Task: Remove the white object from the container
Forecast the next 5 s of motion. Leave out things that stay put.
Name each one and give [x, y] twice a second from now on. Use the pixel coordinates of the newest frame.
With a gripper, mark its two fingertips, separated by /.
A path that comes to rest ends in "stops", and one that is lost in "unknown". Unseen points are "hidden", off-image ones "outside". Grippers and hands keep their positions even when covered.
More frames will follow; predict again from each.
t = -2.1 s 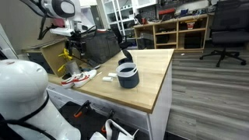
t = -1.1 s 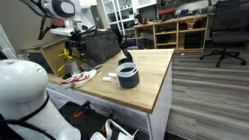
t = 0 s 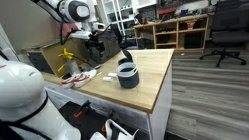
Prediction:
gripper: [102, 57]/[92, 55] [117, 57]/[108, 55] [126, 58]/[118, 57] [130, 61]/[121, 60] [130, 61]/[121, 60] [130, 63]/[121, 62] [135, 66]/[126, 64] [130, 67]/[121, 66] [130, 70]/[122, 69] [130, 72]/[123, 70] [132, 71]/[125, 70]

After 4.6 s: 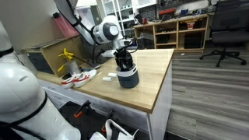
gripper: [131, 72]/[123, 71] [132, 71]/[125, 70] [130, 70]/[125, 68] [127, 65]/[123, 64] [126, 70]/[123, 69] [125, 74]/[122, 73] [128, 79]/[124, 77] [129, 79]/[124, 77] [129, 81]/[128, 80] [129, 79]/[128, 78] [124, 65]/[124, 65]

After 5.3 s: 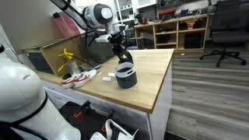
gripper: [123, 61]/[122, 61] [130, 70]/[126, 69] [132, 74]/[124, 73] [130, 73]/[124, 71] [126, 68]/[122, 66] [124, 70]/[121, 69] [124, 71]/[121, 70] [125, 72]/[123, 71] [126, 71]/[124, 70] [125, 73]/[123, 72] [128, 75]/[125, 73]

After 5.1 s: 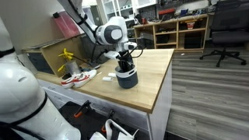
small white cylinder: hidden hidden hidden hidden hidden hidden hidden hidden [126, 70] [122, 55] [114, 44]
gripper: [129, 76]/[126, 75] [129, 78]/[126, 76] [129, 76]/[124, 73] [129, 77]/[125, 75] [130, 77]/[125, 75] [129, 77]/[123, 73] [128, 76]/[124, 74] [126, 75]/[124, 74] [125, 68]/[124, 68] [121, 53]/[119, 52] [113, 42]/[111, 42]

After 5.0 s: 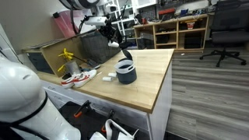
dark blue container with white rim: [126, 72] [126, 72] [126, 72] [126, 72] [126, 72] [126, 72] [130, 72] [135, 73] [139, 73] stops
small white cylinder: [114, 44] [108, 50] [110, 58] [114, 67] [116, 76] [116, 77] [117, 77] [118, 77] stops
gripper: [113, 42]/[111, 42] [105, 47]/[103, 47] [108, 57]/[107, 57] [110, 64]/[109, 63] [106, 65]/[105, 65] [110, 67]/[108, 66] [120, 68]/[115, 67] [124, 69]/[116, 69] [125, 67]/[116, 68] [124, 73]/[115, 72] [122, 76]/[115, 75]

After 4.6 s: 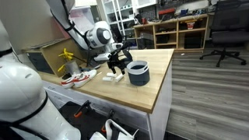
small white cylinder: [119, 77] [119, 78] [118, 74] [116, 70] [115, 68] [114, 68] [115, 69] [115, 69] [116, 69] [115, 71] [113, 74]
gripper: [124, 74]/[115, 73] [122, 77]/[115, 75] [121, 77]/[117, 76] [118, 69]/[116, 69] [115, 66]/[114, 66] [116, 68]/[116, 67] [116, 69]/[117, 68] [115, 71]/[115, 70] [116, 69]/[117, 68] [116, 72]/[117, 70] [114, 75]/[115, 74]

